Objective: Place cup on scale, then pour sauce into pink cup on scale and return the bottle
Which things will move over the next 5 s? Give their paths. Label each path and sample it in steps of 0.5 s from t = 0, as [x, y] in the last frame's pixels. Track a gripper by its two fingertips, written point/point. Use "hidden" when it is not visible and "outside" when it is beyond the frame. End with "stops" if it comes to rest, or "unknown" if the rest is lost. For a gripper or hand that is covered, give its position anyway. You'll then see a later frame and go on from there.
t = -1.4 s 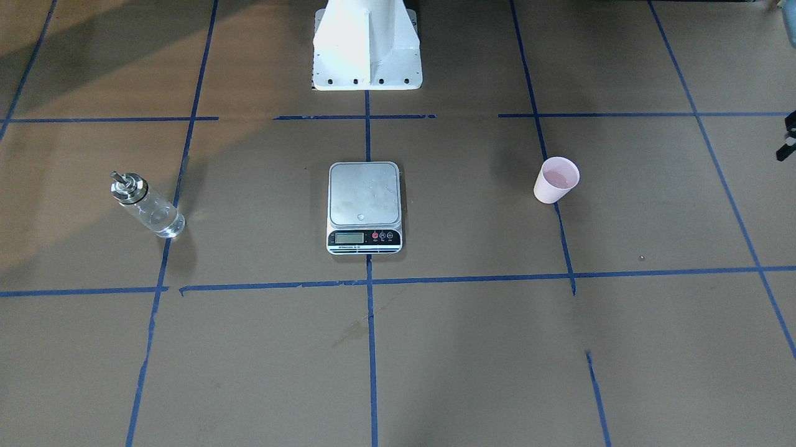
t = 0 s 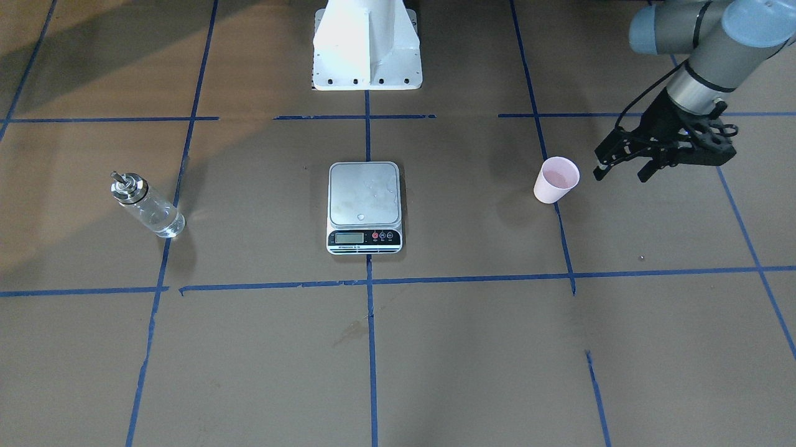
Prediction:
pink cup: [556, 180] [556, 180] [556, 180] [556, 180] [561, 177] [558, 173] [480, 170] [403, 166] [375, 177] [368, 183] [364, 183]
robot's left gripper: [627, 171]/[588, 169] [592, 171]/[556, 173] [584, 169]/[547, 171] [576, 167]/[547, 168] [561, 169]/[560, 169] [569, 165]/[568, 165] [499, 157]/[497, 157] [407, 149]/[406, 149] [389, 165]/[388, 165] [378, 173]/[376, 173] [382, 166]/[365, 171]

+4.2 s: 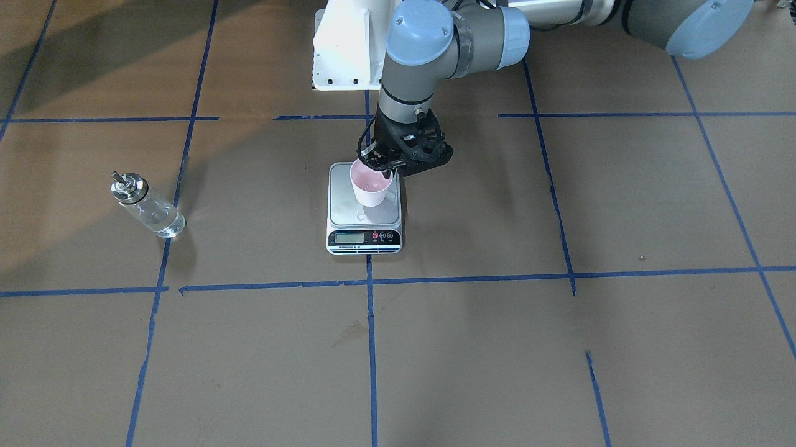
robot's left gripper: [384, 170]/[383, 170] [377, 173]/[375, 173] [387, 157]/[356, 164] [407, 131]/[361, 136] [445, 128]/[396, 131] [524, 136]/[470, 138] [627, 149]/[569, 150] [696, 158]/[636, 155] [759, 161]/[697, 154] stops
robot's right gripper: outside outside outside outside [20, 109]/outside [125, 112]/[77, 113] [158, 139]/[112, 136] [156, 170]/[107, 165] [166, 187]/[119, 183] [174, 194]/[126, 190] [176, 204]/[129, 200]

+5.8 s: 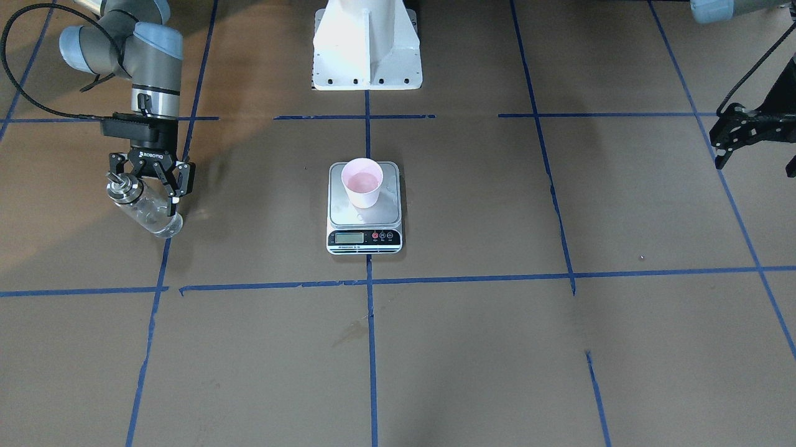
clear bottle with metal spout: [146, 206] [150, 200] [178, 188] [210, 177] [238, 176] [254, 176] [270, 175] [267, 176] [263, 178] [259, 179] [265, 175]
robot's left gripper: [764, 163]/[703, 157] [764, 163]/[702, 157] [764, 164]/[703, 157] [785, 165]/[724, 155] outside/[768, 156] outside/[778, 163] outside/[780, 167] outside/[782, 173] stops
robot's right gripper: [174, 212]/[132, 207] [175, 206]/[139, 204] [199, 190]/[160, 192] [228, 185]/[191, 186] [253, 182]/[225, 176] [270, 178]/[254, 168] [267, 181]/[262, 168] [256, 182]/[261, 168] [249, 182]/[260, 168] [249, 182]/[261, 168] [262, 190]/[259, 175]

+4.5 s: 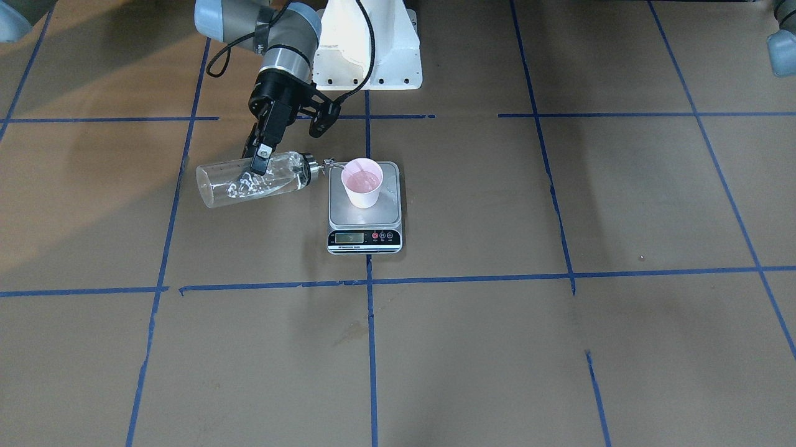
clear bottle with metal spout: [259, 179] [265, 175] [271, 171] [271, 169] [221, 184] [172, 199] [135, 211] [142, 208] [149, 207] [155, 206] [156, 205]
robot's right gripper: [249, 182]/[261, 168] [261, 189]/[259, 175] [279, 188]/[263, 175] [285, 173]/[254, 168] [247, 180]/[207, 181] [186, 207]/[145, 208] [160, 215]/[123, 217] [165, 213]/[129, 214] [178, 209]/[143, 211] stops

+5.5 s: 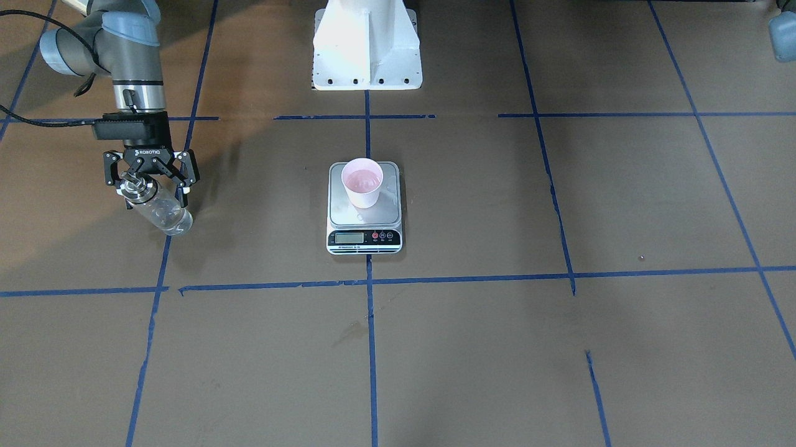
robot's left gripper: outside/[789, 170] outside/[789, 171] outside/[789, 170] outside/[789, 170] outside/[789, 170] outside/[771, 163] outside/[778, 164] outside outside outside outside
robot's right gripper: [184, 205]/[138, 207] [192, 188]/[145, 193] [176, 167]/[128, 170] [136, 133]/[83, 134] [41, 121]/outside outside outside outside outside outside outside

